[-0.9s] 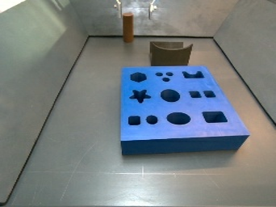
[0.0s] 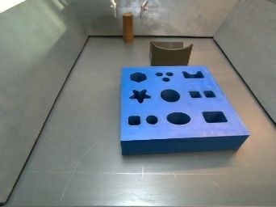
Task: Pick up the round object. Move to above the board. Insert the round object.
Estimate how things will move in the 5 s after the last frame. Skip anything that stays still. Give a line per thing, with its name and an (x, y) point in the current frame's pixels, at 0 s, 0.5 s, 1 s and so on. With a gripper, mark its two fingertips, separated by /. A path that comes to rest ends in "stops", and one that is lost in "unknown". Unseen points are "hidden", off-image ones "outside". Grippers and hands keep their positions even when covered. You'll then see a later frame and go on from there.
brown cylinder peg: (128, 28) (128, 28) (128, 28) (128, 28) (127, 27) (126, 27) (124, 18) (123, 6) (123, 2) (125, 7) (125, 16)
gripper: (141, 18)/(119, 17) (141, 21)/(120, 20) (140, 24)/(119, 23) (134, 24)/(124, 23) (132, 24)/(122, 24) (131, 24)/(121, 23) (130, 14)/(120, 14) outside outside outside (135, 9)/(119, 8)

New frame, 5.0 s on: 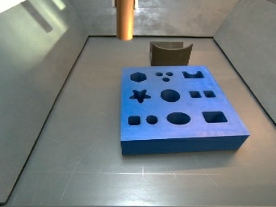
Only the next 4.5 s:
brown cylinder peg: (125, 16) (125, 29) (133, 39) (143, 51) (157, 61) (176, 65) (182, 66) (179, 70) (173, 78) (168, 92)
gripper: (135, 9)/(119, 8) (138, 24)/(118, 23) (143, 33)/(122, 32) (156, 46)/(136, 44) (170, 62)/(151, 59) (190, 61)/(170, 59) (196, 61)/(176, 60) (189, 66)/(171, 65) (184, 71)/(165, 70) (177, 92)/(160, 91)

